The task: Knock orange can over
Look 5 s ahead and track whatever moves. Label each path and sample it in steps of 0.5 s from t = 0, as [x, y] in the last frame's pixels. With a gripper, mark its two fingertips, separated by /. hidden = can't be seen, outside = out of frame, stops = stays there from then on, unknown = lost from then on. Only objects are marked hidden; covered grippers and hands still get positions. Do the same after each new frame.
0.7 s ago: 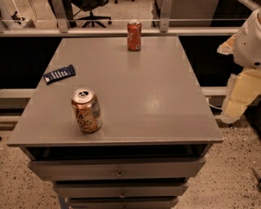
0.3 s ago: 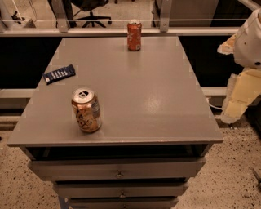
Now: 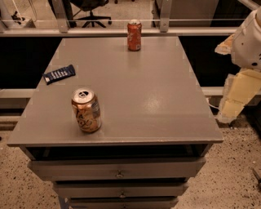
orange can: [87, 111] [87, 111] [87, 111] [87, 111] [87, 111] [85, 111] [80, 114] [94, 94] [108, 79] [117, 74] [118, 82]
robot gripper: [223, 120]/[216, 51] [185, 125]/[185, 61] [148, 131]/[154, 72] [119, 134]/[128, 81] [94, 138]/[106, 85] [74, 137]/[88, 88] [62, 129]/[75, 97] [77, 105]/[88, 78] [93, 92]/[100, 66] [106, 89]/[108, 63] [111, 98]/[109, 73]

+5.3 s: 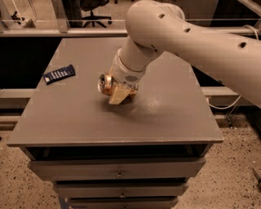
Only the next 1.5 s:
orange can: [118, 86] [119, 89] [117, 94] [116, 94]
robot gripper: [112, 103]/[110, 78] [114, 108]/[110, 79] [121, 114]/[112, 68] [134, 104]/[128, 60]

